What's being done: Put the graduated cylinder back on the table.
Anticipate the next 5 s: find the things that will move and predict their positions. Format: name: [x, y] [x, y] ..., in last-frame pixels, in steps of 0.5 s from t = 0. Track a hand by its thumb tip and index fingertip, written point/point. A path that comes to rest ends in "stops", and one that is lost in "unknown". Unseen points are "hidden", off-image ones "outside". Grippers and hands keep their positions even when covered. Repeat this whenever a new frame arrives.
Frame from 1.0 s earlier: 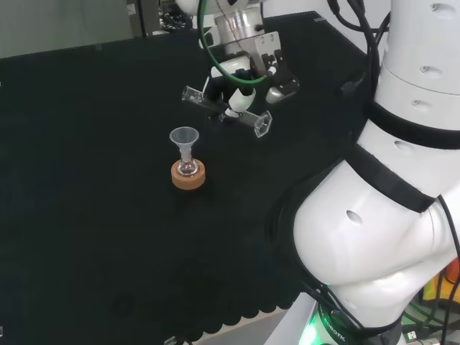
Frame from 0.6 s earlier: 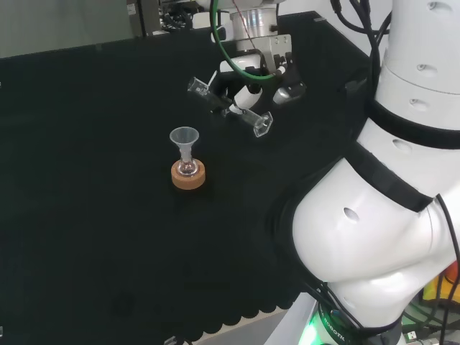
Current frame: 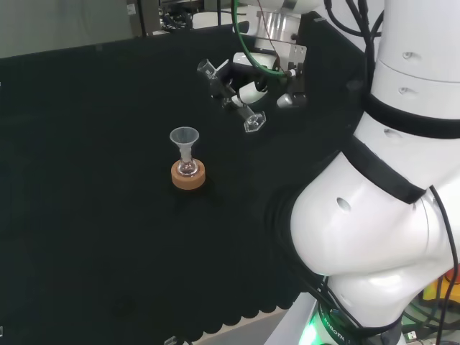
clear glass graduated cylinder: [231, 96] [232, 93] [230, 97] [227, 98] [224, 100] [223, 102] [224, 103] [225, 103] [226, 103] stops
black and white robot hand: [225, 103]/[214, 89] [225, 100]/[216, 85] [223, 105]/[215, 88] [219, 104]/[213, 89] [216, 106]/[211, 90] [215, 108]/[211, 93] [214, 110]/[211, 94] [215, 110]/[212, 94] stops

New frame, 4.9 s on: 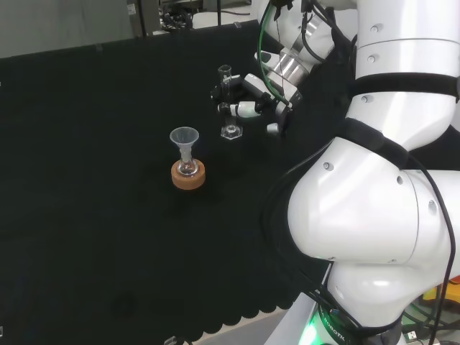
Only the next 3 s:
black and white robot hand: [218, 109]/[213, 93] [218, 110]/[214, 94] [218, 109]/[213, 92] [219, 99]/[213, 75] [227, 91]/[222, 62] [235, 80]/[230, 46] [244, 63]/[236, 25]

